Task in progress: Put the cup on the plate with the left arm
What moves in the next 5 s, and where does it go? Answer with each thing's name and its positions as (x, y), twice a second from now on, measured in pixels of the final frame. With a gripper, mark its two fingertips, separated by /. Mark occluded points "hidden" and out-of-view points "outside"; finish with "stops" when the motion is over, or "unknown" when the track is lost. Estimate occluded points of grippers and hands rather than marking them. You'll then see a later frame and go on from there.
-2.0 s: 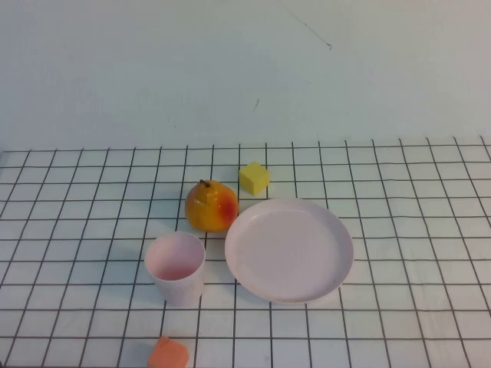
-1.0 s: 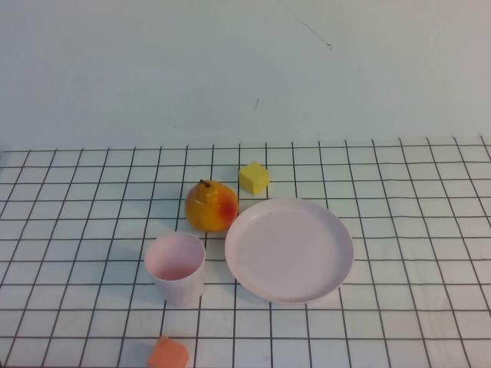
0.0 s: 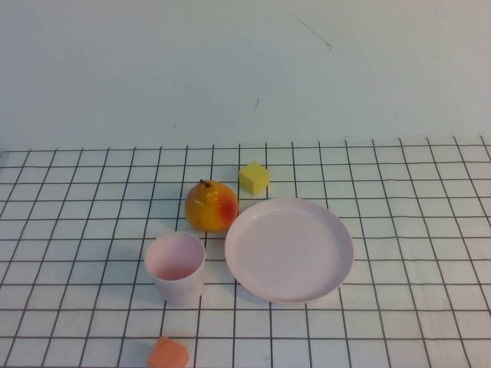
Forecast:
pink cup: (176, 268) (176, 268) (176, 268) (176, 268) (174, 265) (217, 250) (280, 237) (280, 241) stops
robot's left gripper: outside outside (1, 205)/(10, 205) (115, 227)/(149, 231) (149, 247)/(169, 251) (203, 215)/(204, 215) (264, 227)/(266, 228) (260, 146)/(264, 149) outside (108, 106)/(109, 107) (121, 210)/(121, 210)

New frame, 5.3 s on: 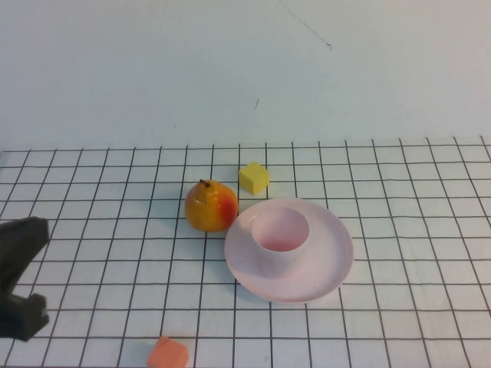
robot's left gripper: (45, 225)/(45, 225) outside outside stops

